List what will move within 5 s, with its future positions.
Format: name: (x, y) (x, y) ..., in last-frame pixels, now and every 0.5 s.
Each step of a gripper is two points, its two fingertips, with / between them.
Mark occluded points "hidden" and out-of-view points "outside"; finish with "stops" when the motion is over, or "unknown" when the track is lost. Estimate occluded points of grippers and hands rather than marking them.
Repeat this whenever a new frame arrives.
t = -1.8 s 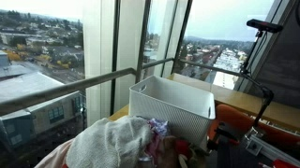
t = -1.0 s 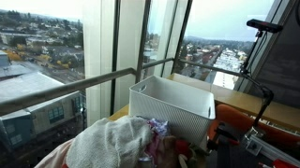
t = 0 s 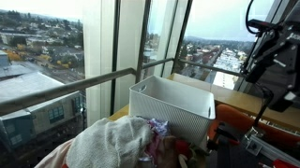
cream knitted cloth: (111, 144) (111, 144) (111, 144) (111, 144) (110, 145) (110, 143) (119, 118) (144, 60) (172, 45) (189, 58) (185, 72)
magenta cloth: (151, 142) (151, 142) (151, 142) (150, 147) (149, 150) (150, 143) (158, 112) (182, 49) (203, 37) (212, 53) (206, 68)
pink printed T-shirt: (102, 153) (102, 153) (102, 153) (102, 153) (102, 153) (102, 153) (104, 152) (107, 149) (111, 148) stops
gripper: (249, 81)/(272, 107) (180, 103)/(187, 134) (146, 123)/(147, 153) (131, 136)/(131, 164) (128, 148)/(127, 166) (130, 148)/(129, 154) (138, 105)/(137, 110) (165, 32)/(164, 34) (206, 5)/(205, 5) (200, 56)/(199, 57) (194, 85)/(193, 87)

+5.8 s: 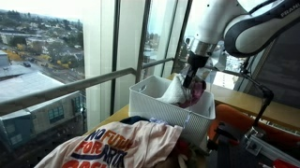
cream knitted cloth: (179, 93) (178, 100) (176, 107) hidden hidden hidden hidden hidden (176, 108) stops
magenta cloth: (195, 93) (193, 102) (191, 110) hidden hidden hidden hidden hidden (191, 112) stops
pink printed T-shirt: (113, 148) (113, 148) (113, 148) (113, 148) (113, 148) (112, 149) (111, 150) (111, 148) (116, 139) (125, 122) (138, 112)
brown plush animal: (169, 155) (169, 155) (169, 155) (169, 155) (169, 155) hidden hidden (164, 153) (162, 110) (182, 51) (192, 49)
cream ribbed towel: hidden hidden hidden hidden hidden hidden hidden hidden hidden (112, 162) (120, 154)
purple patterned garment: (154, 138) (154, 138) (154, 138) (154, 138) (154, 138) hidden hidden hidden (155, 148) (161, 143) (164, 142)
dark blue garment: (107, 145) (107, 145) (107, 145) (107, 145) (107, 145) (107, 145) (107, 145) (107, 145) (106, 145) (100, 147) (99, 147)
gripper: (187, 85)/(186, 87) (184, 87)/(181, 94) (180, 79)/(176, 92) (159, 129)/(161, 163) (157, 150)/outside (160, 162)/outside outside (156, 165)/(156, 166) (161, 107)/(161, 107) (182, 52)/(182, 52) (191, 52)/(191, 52)

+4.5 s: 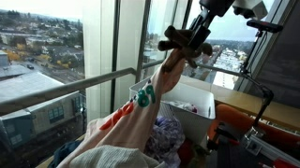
pink printed T-shirt: (126, 120) (138, 113) (138, 120) (133, 124) (133, 126) (133, 126) (133, 126) (133, 126) (130, 128) (126, 137) (125, 139)
brown plush animal: (184, 47) (192, 50) (193, 71) (189, 93) (190, 105) (191, 111) (191, 111) (191, 111) hidden hidden hidden
cream ribbed towel: (112, 162) (120, 154) (120, 154) (120, 154) (120, 154) (120, 154) (120, 154) (120, 154) (121, 154) (126, 154) (129, 155)
purple patterned garment: (162, 142) (164, 142) (164, 141) (164, 141) (164, 141) (164, 141) (164, 141) (164, 141) (164, 143) (163, 149) (163, 150)
gripper: (183, 50)/(183, 50) (191, 53)/(191, 53) (192, 73)/(192, 73) (188, 94)/(188, 94) (187, 99)/(187, 104) (185, 91)/(184, 102) (170, 91)/(171, 107) (150, 116)/(152, 140) (138, 133)/(137, 157) (138, 140)/(137, 163) (139, 142)/(139, 165)

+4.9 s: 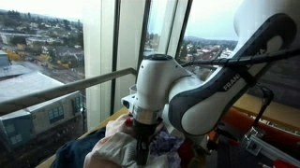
pink printed T-shirt: (125, 139) (125, 140) (125, 140) (125, 138) (133, 129) (140, 107) (148, 84) (171, 69) (195, 54) (208, 49) (201, 61)
cream ribbed towel: (129, 154) (129, 155) (130, 155) (131, 153) (144, 137) (162, 99) (180, 57) (194, 38) (208, 19) (215, 12) (210, 30)
purple patterned garment: (163, 150) (163, 151) (163, 151) (165, 148) (166, 142) (165, 129) (163, 114) (175, 95) (187, 77) (194, 68) (189, 79)
dark blue garment: (99, 147) (99, 147) (99, 147) (99, 147) (99, 147) (100, 146) (101, 145) (104, 144) (106, 144) stops
gripper: (139, 142)/(139, 164) (138, 148)/(139, 165) (138, 155)/(138, 160) (139, 152)/(139, 152) (147, 125)/(147, 125) (161, 84)/(161, 84) (183, 47)/(183, 47) (192, 42)/(192, 42) (208, 15)/(208, 15) outside (213, 1)/(213, 1)

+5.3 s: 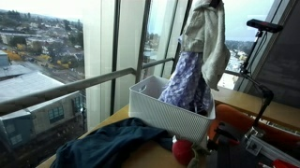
pink printed T-shirt: (197, 68) hidden hidden (180, 91) (183, 92) (181, 93) (180, 94) (180, 94) (180, 94) hidden hidden
cream ribbed towel: (207, 40) (197, 64) (194, 80) (192, 91) (183, 101) (183, 103) (183, 104) (183, 104) (183, 104) hidden hidden
purple patterned garment: (187, 85) (181, 95) (177, 100) (175, 104) hidden hidden (180, 105) (180, 105) hidden hidden hidden
gripper: (208, 14)/(208, 14) (199, 41)/(199, 41) (195, 60)/(195, 60) (193, 77)/(193, 77) (194, 72)/(194, 78) (188, 65)/(188, 76) (167, 90)/(168, 108) (151, 113)/(151, 136) (130, 123)/(127, 149) (118, 134)/(115, 159) (116, 145)/(114, 162)

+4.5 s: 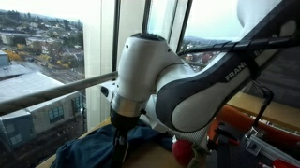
dark blue garment: (108, 143) (108, 145) (108, 144) (113, 138) (135, 109) (159, 72) (167, 72) (175, 71) (183, 74) (183, 90) (180, 96)
gripper: (118, 135)/(115, 159) (116, 145)/(114, 161) (114, 148)/(113, 152) (121, 123)/(120, 125) (141, 81)/(141, 83) (169, 43)/(169, 44) (183, 31)/(183, 31) (191, 32)/(190, 32) (191, 59)/(191, 60) (189, 86)/(189, 87) (184, 101)/(184, 103)

